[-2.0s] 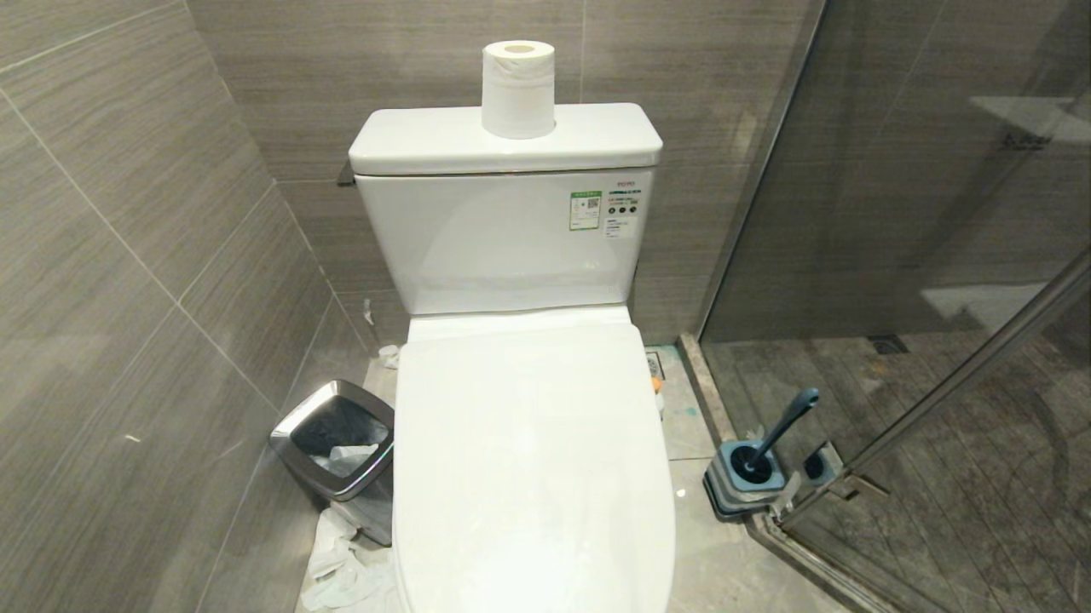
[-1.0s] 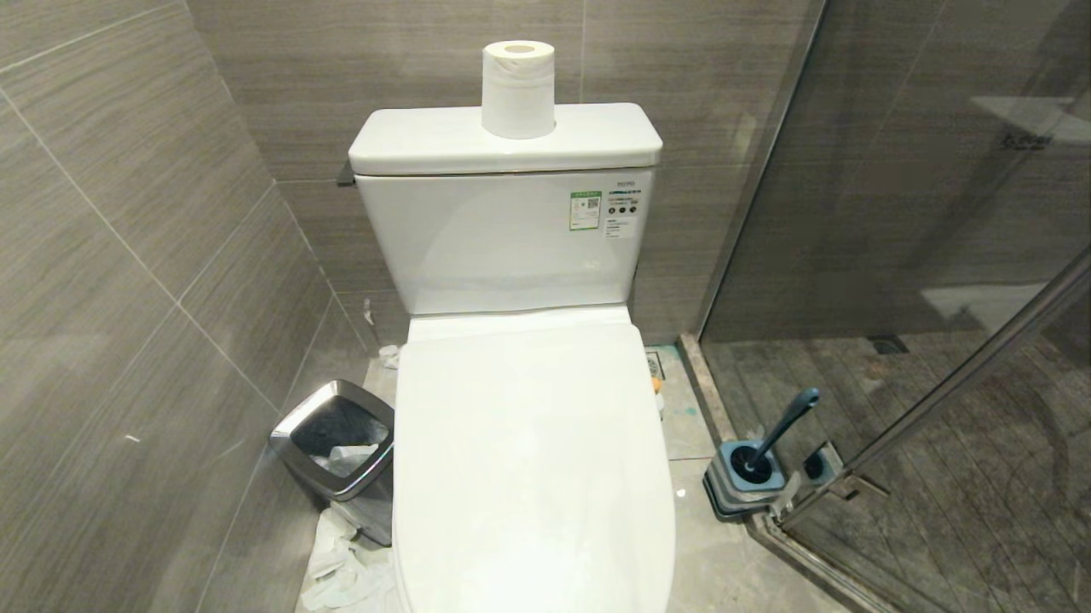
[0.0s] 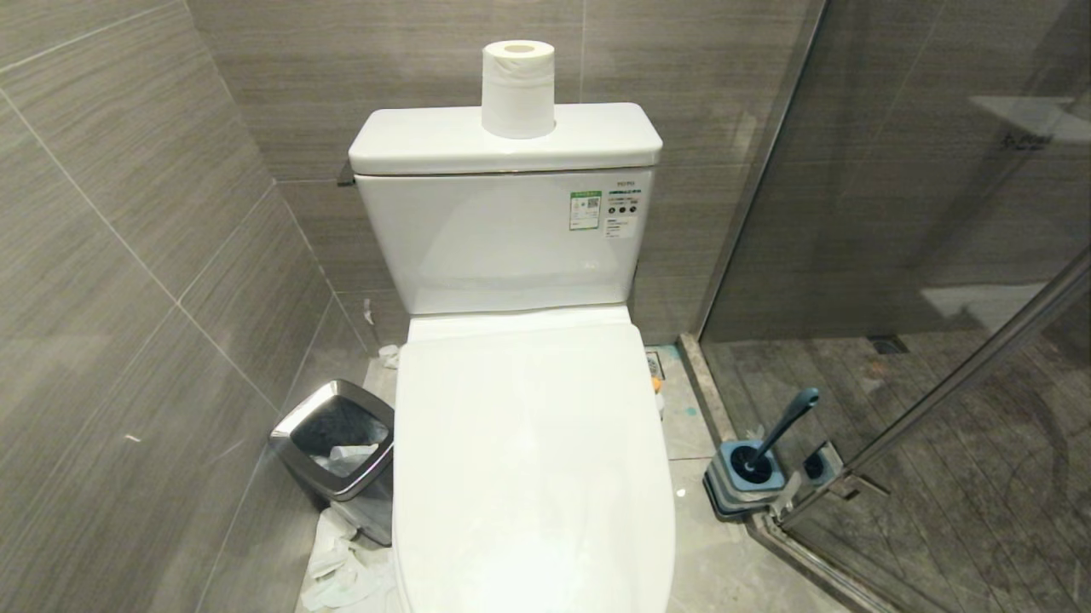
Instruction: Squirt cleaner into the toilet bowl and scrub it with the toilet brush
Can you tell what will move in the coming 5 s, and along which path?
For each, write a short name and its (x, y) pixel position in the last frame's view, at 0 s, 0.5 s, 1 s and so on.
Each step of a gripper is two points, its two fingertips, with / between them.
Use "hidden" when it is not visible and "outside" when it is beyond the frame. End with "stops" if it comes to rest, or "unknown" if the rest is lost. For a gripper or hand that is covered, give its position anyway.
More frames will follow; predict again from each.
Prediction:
robot's left gripper: outside (74, 434)/(77, 435) (234, 438)/(235, 439) (261, 379)/(261, 379) (279, 383)/(279, 383) (302, 444)/(302, 443) (320, 473)/(321, 458) (337, 515)/(332, 510) (356, 508)/(358, 510) (346, 488)/(348, 478) (336, 492)/(338, 479)

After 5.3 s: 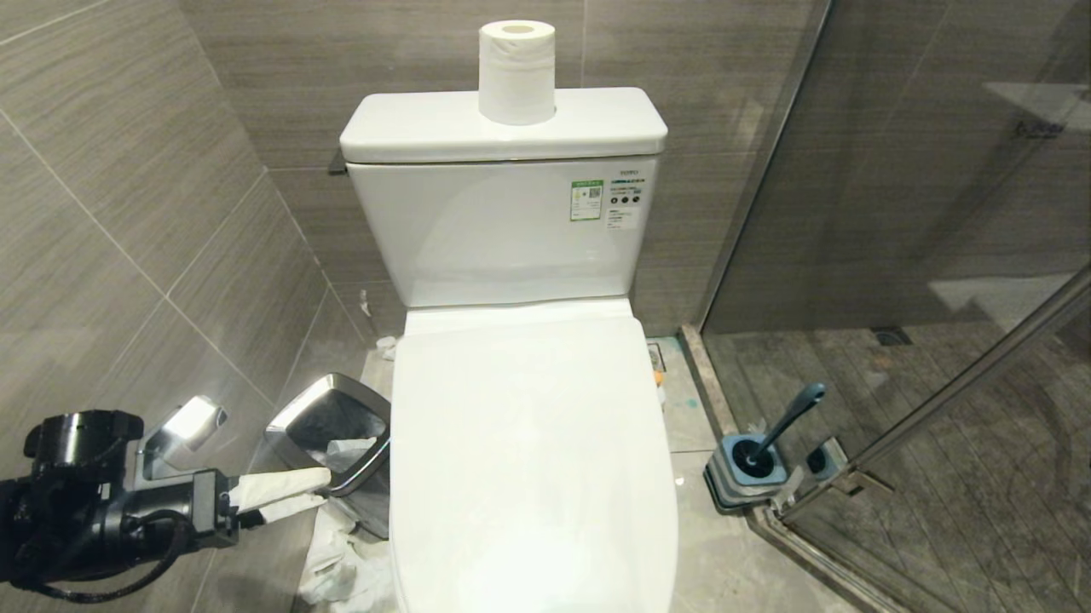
robot's left gripper: (327, 495)/(330, 478) (321, 499)/(323, 478) (318, 505)/(320, 480) (313, 498)/(316, 473) (314, 490)/(319, 467) (312, 492)/(317, 467) (312, 492)/(317, 468) (313, 494)/(317, 469) (308, 492)/(312, 469) (326, 553)/(323, 541) (339, 555)/(336, 550)

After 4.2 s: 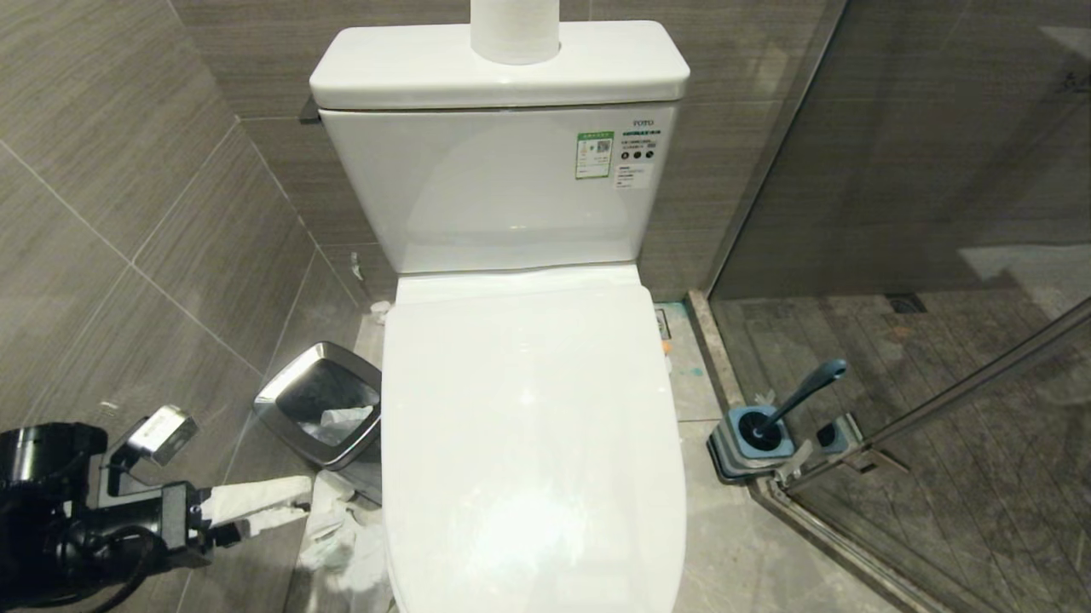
robot's left gripper: (309, 508)/(311, 487) (327, 556)/(324, 547) (344, 559)/(343, 551) (343, 577)/(341, 570) (340, 579)/(337, 573) (340, 571)/(337, 563) (352, 522)/(351, 512) (374, 519)/(373, 515) (379, 523)/(379, 519) (381, 526)/(387, 525) (388, 528)/(397, 528)

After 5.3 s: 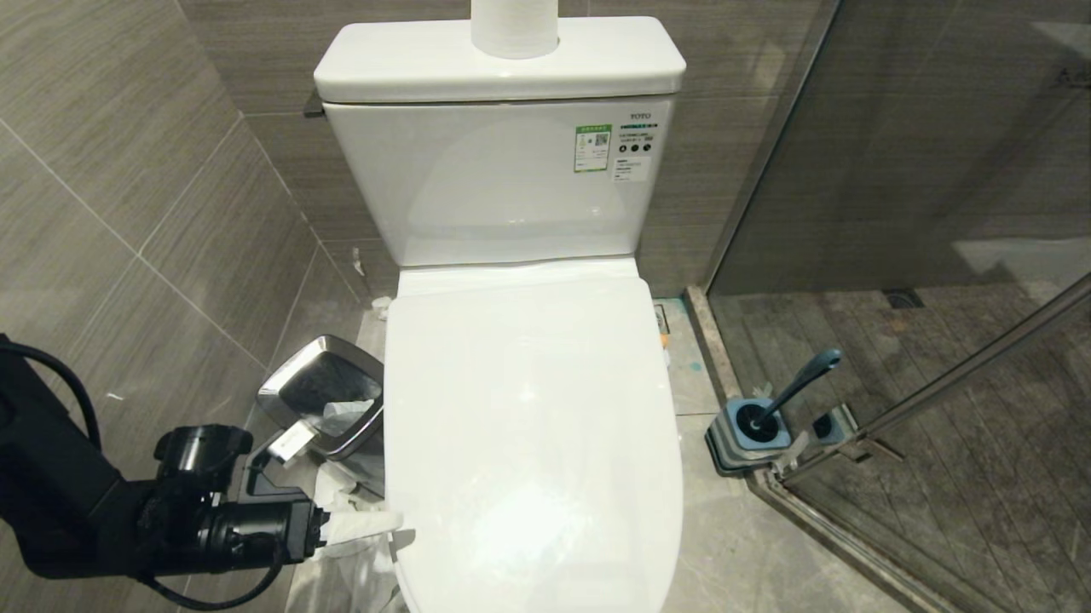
robot's left gripper: (389, 522)/(400, 522) (390, 524)/(405, 526) (397, 536)/(413, 540) (403, 549)/(413, 548) (400, 540)/(411, 542) (378, 537)/(403, 545) (379, 533)/(402, 539) (380, 529)/(404, 529) (383, 533)/(407, 532) (387, 543)/(411, 541) (395, 542)/(419, 542)

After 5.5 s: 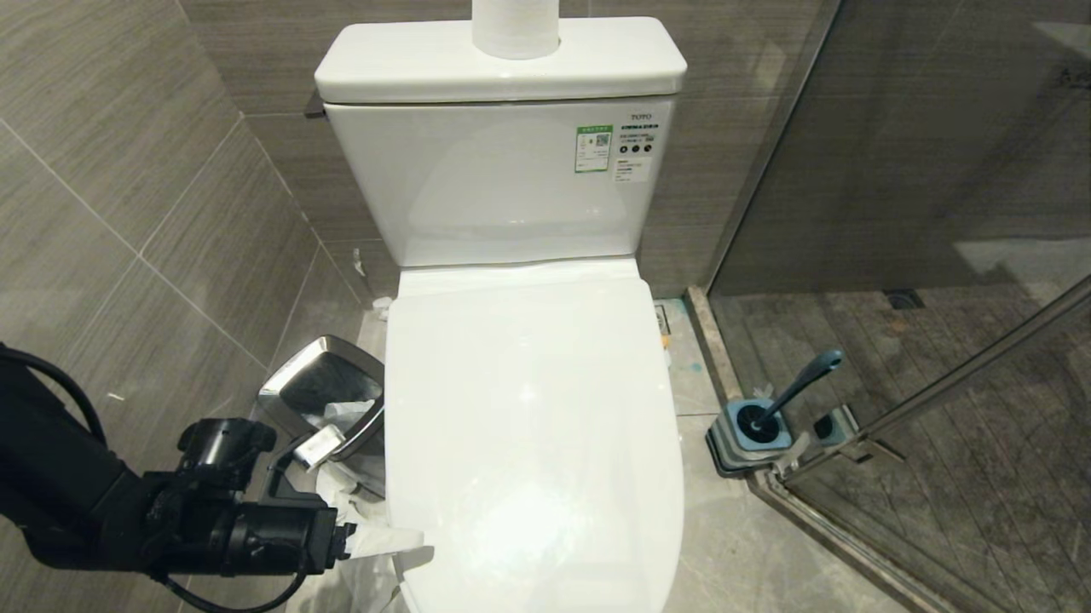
robot's left gripper: (400, 538)/(424, 539) (407, 541)/(432, 544) (412, 537)/(423, 534) (409, 524)/(408, 521) (406, 511)/(404, 514) (403, 513)/(400, 521) (402, 524)/(399, 533) (400, 531)/(406, 543) (393, 545)/(406, 550) (396, 531)/(415, 515) (393, 522)/(405, 494)

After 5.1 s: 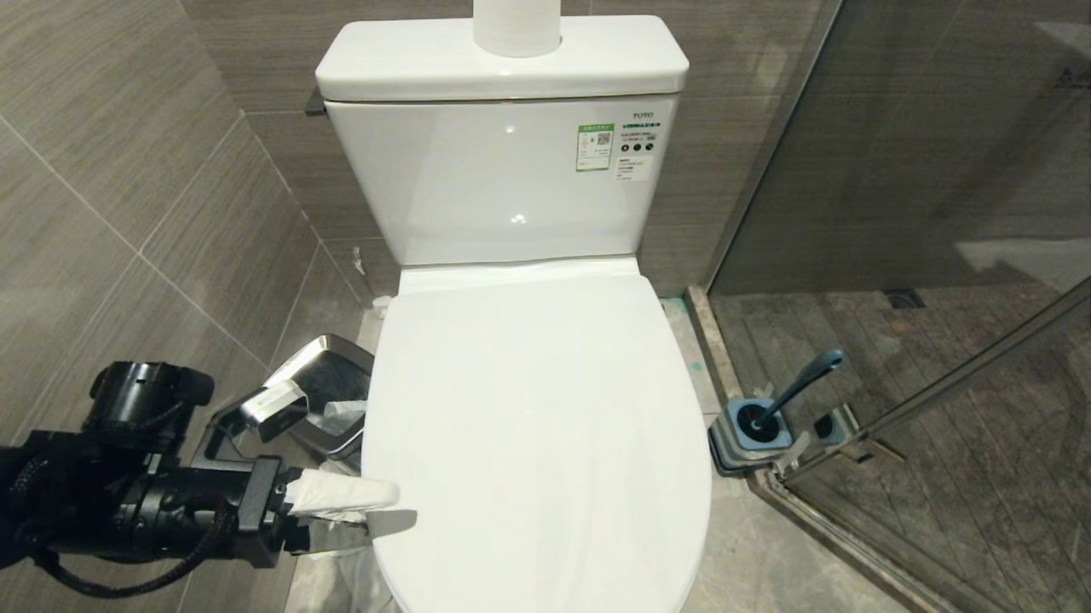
white toilet lid and seat: (535, 470) (535, 465) (535, 456) (534, 446) (532, 434) (528, 409) (525, 376) (523, 342) (518, 295) (515, 253) (511, 211)
robot's left gripper: (392, 522)/(403, 489) (391, 522)/(393, 481) (392, 498)/(388, 453) (395, 464)/(389, 422) (396, 445)/(390, 403) (396, 411)/(389, 369) (393, 388)/(383, 338) (389, 368)/(375, 293) (388, 328)/(365, 212) (377, 282)/(343, 133) (366, 236)/(317, 63)

